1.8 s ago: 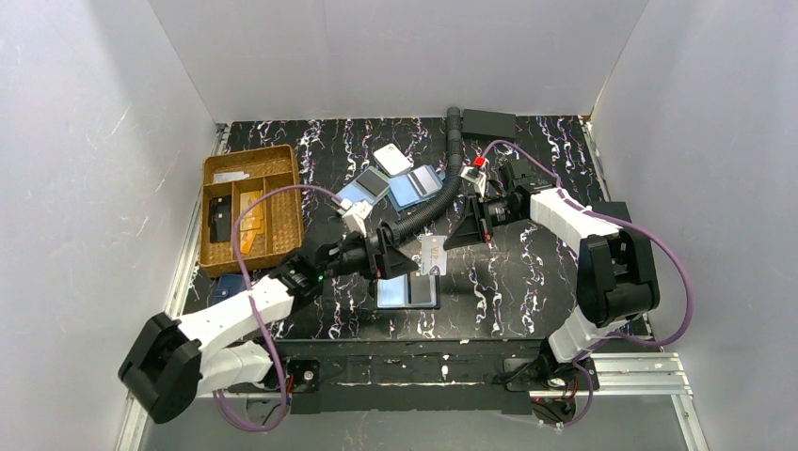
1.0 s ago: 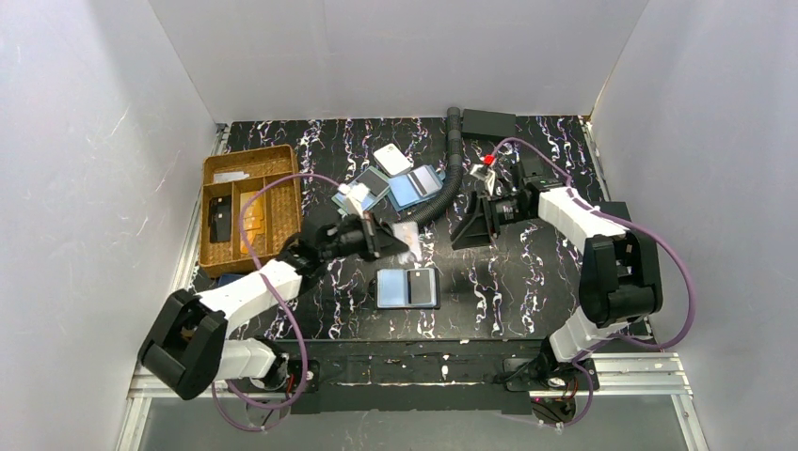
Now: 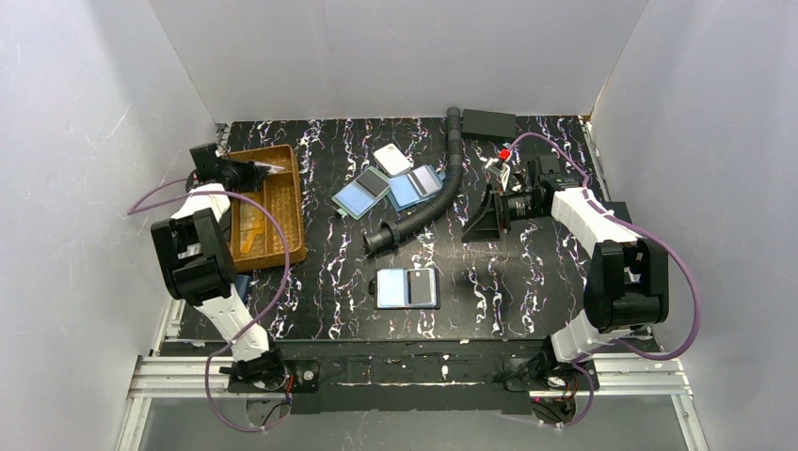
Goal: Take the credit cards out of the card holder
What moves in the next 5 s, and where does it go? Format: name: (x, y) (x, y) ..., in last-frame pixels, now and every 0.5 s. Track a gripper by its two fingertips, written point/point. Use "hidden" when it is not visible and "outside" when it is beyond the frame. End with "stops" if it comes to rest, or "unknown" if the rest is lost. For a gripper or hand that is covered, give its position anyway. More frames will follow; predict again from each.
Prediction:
left gripper: (269, 172)/(267, 167) (260, 178)/(262, 168) (260, 183)/(269, 166) (260, 189)/(277, 163) (277, 206)/(292, 183) (290, 214)/(302, 192) (303, 223)/(313, 201) (315, 231)/(323, 210) (328, 239)/(333, 219) (341, 247)/(344, 228) (353, 256)/(354, 237)
right gripper: (463, 240)/(463, 230) (463, 240)/(463, 230) (467, 242)/(467, 229) (472, 244)/(472, 227) (476, 247)/(478, 230) (474, 249)/(477, 233) (473, 251)/(476, 236) (472, 254)/(475, 239) (470, 256)/(474, 242) (469, 259)/(473, 245) (467, 261)/(472, 249)

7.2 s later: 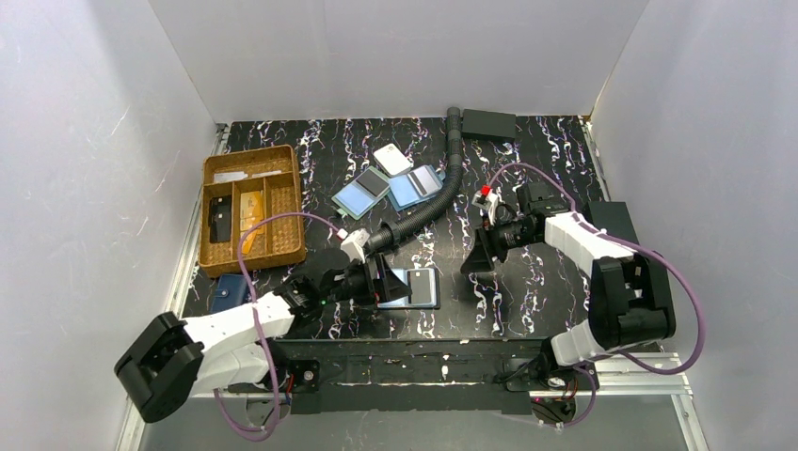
right gripper: (461, 272)/(468, 263) (454, 273)/(460, 265) (446, 274)/(452, 266) (439, 275)/(444, 268) (431, 276)/(436, 270) (427, 277)/(432, 270) stops

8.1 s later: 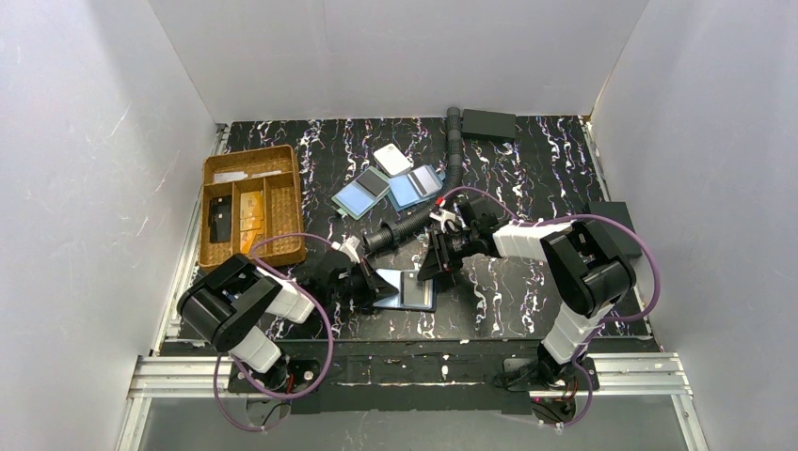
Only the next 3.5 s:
black credit card: (414, 289) (414, 289) (414, 289) (412, 289) (403, 289) (391, 288) (384, 272) (395, 252)
left gripper: (399, 293)/(395, 288) (401, 293)/(400, 285) (406, 290)/(404, 285) (403, 291)/(401, 287) (394, 292)/(392, 288) (382, 291)/(380, 287) (377, 276)/(374, 271) (387, 253)/(384, 249)
right gripper: (418, 279)/(423, 273) (418, 279)/(423, 273) (419, 279)/(423, 273) (419, 280)/(423, 274) (416, 280)/(421, 274) (420, 283)/(424, 276) (435, 282)/(432, 272) (450, 279)/(448, 257)

